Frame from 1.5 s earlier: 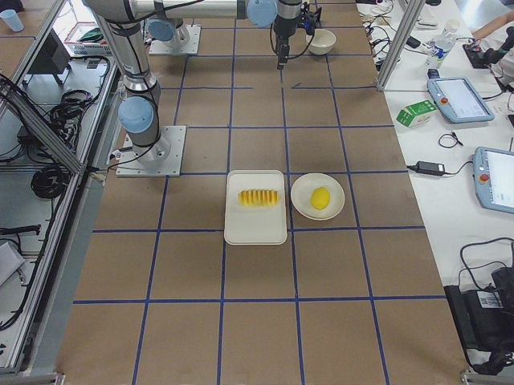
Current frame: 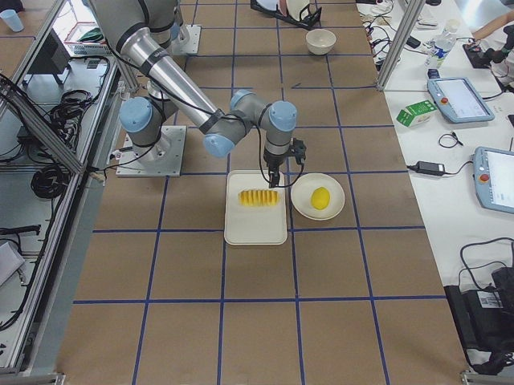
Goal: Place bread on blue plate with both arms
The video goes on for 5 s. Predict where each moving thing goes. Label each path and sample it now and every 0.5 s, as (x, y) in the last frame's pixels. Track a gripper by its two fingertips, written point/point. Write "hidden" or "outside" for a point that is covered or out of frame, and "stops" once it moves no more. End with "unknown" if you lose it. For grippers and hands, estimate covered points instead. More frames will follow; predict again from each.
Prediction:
yellow ridged bread: (259, 197) (259, 197) (259, 197) (259, 198) (260, 198) (263, 197) (265, 192) (268, 184) (270, 176) (278, 163) (286, 149)
left gripper (near arm): (272, 188)/(273, 182) (267, 198)/(268, 191) (261, 208)/(262, 199) (261, 207)/(261, 199) (263, 203)/(263, 197) (265, 202)/(265, 196) (267, 196)/(267, 190) (269, 188)/(270, 182) (271, 180)/(272, 174) (279, 166)/(280, 161) (287, 152)/(288, 146)

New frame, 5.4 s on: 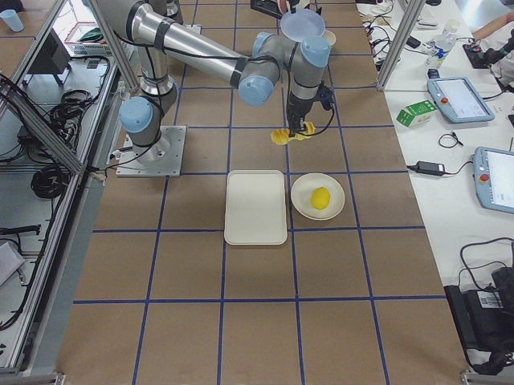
yellow ridged bread: (293, 133) (291, 118) (289, 103) (288, 94) (287, 86) (287, 79) (287, 80) stops
blue plate: (303, 26) (296, 51) (290, 76) (288, 82) stops
left gripper (near arm): (293, 136)/(294, 130) (291, 120)/(292, 115) (289, 105)/(290, 100) (288, 96)/(288, 91) (287, 88)/(288, 83) (287, 80)/(287, 76) (288, 78)/(288, 74) (289, 77)/(289, 72) stops
right gripper (far arm): (293, 13)/(292, 10) (284, 41)/(283, 41) (275, 70)/(274, 72) outside outside outside outside outside outside outside outside

